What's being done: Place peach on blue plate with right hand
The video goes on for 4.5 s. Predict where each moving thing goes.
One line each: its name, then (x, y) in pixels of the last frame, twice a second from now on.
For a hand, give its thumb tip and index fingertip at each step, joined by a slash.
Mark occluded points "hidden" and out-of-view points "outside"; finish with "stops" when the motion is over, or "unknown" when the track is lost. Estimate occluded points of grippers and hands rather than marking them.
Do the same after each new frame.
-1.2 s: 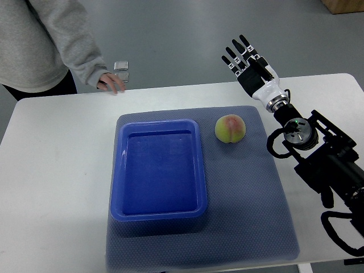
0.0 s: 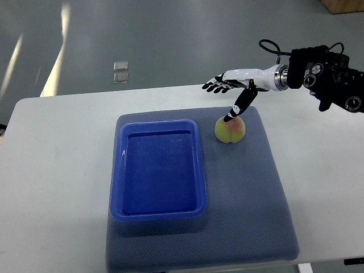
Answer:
yellow-red peach: (230, 129) (230, 129) (231, 123) (219, 117) (185, 124) (151, 130) (160, 142) (169, 155) stops
right robot hand: (225, 120)/(203, 88) (238, 136)/(213, 111) (239, 137)/(217, 114) (224, 130)/(205, 109) (192, 137)/(170, 116) (160, 144)/(134, 122) (171, 155)/(144, 133) (181, 165)/(153, 144) (198, 101)/(175, 71) (266, 35)/(258, 2)

